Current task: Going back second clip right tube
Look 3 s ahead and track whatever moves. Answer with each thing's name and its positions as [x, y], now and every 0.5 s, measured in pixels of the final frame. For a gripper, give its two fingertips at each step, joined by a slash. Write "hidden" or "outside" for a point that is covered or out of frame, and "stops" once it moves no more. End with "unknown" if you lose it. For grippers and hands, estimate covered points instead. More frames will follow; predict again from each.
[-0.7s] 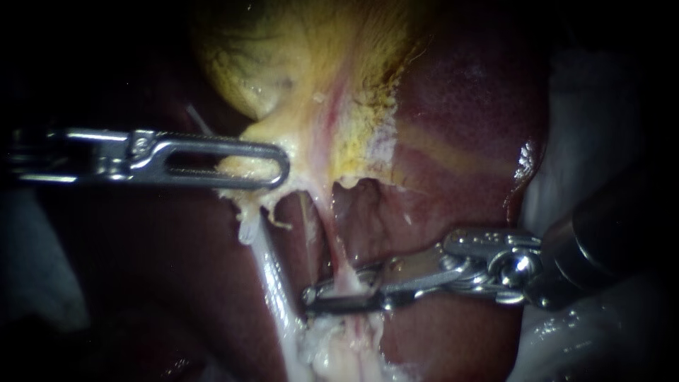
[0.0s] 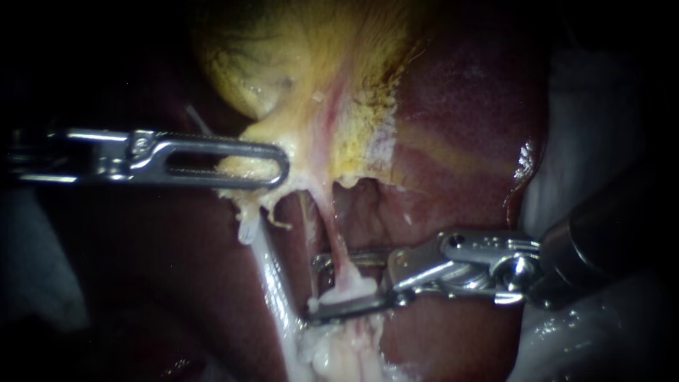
white surgical clip: [343, 294] [341, 288] [339, 283] [338, 279] [340, 284] [342, 290] [344, 294]
left gripper: [287, 169]/[282, 163] [287, 169]/[282, 164] [287, 169]/[281, 164] [288, 171]/[283, 165] [295, 176]/[289, 170] [302, 181]/[296, 175] [308, 186]/[301, 179]
right gripper: [303, 319]/[316, 261] [309, 309]/[323, 248] [315, 299]/[329, 235] [326, 287]/[340, 221] [360, 267]/[366, 199] [394, 248]/[393, 177] [421, 232]/[415, 159]

